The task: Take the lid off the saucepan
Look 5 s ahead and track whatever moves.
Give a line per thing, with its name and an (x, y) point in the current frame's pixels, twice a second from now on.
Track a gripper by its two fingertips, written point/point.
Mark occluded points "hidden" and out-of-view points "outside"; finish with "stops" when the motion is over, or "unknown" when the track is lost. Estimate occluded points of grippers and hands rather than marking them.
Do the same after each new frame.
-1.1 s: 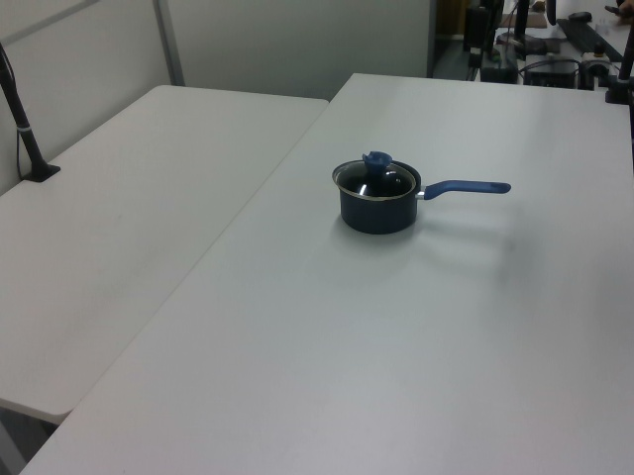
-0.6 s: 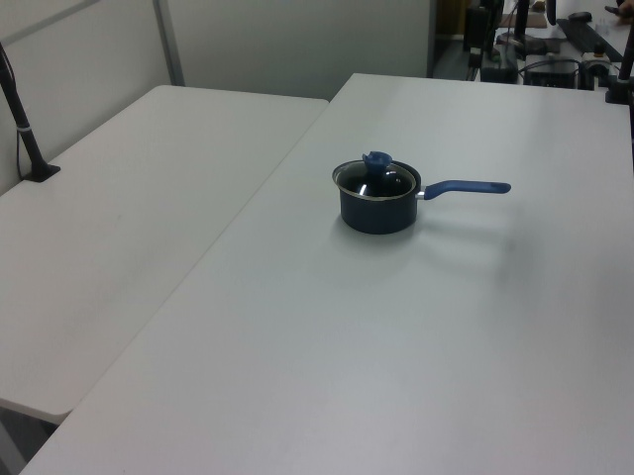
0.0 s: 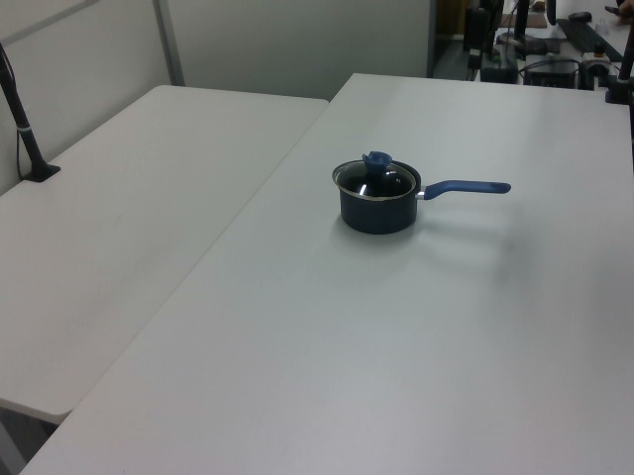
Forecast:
glass lid with blue knob: (374, 178) (374, 178) (374, 178) (372, 178) (363, 177) (365, 173) (368, 172) (368, 171) (373, 166) (387, 163) (415, 166)
gripper: (485, 54)/(474, 69) (452, 84)/(434, 98) (410, 130)/(380, 138) (389, 158)/(358, 167) (381, 163)/(363, 169) (375, 166)/(368, 168) (374, 166)/(370, 167) (373, 165)/(370, 167) (379, 158)/(376, 159) (391, 153)/(388, 155) (419, 155)/(416, 157)

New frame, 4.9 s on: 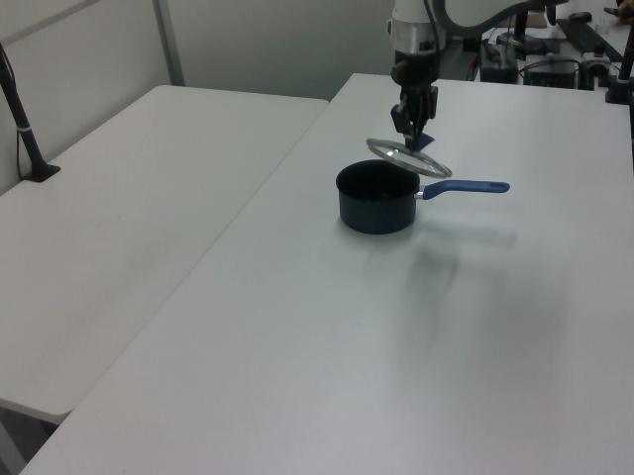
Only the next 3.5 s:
glass lid with blue knob: (410, 156) (441, 205) (467, 238) (481, 254) stops
gripper: (415, 148)/(412, 150) (440, 198)/(439, 202) (478, 229)/(478, 233) (486, 253)/(486, 256) (484, 246)/(483, 258) (480, 227)/(469, 267) (480, 151)/(458, 186) (495, 75)/(470, 97)

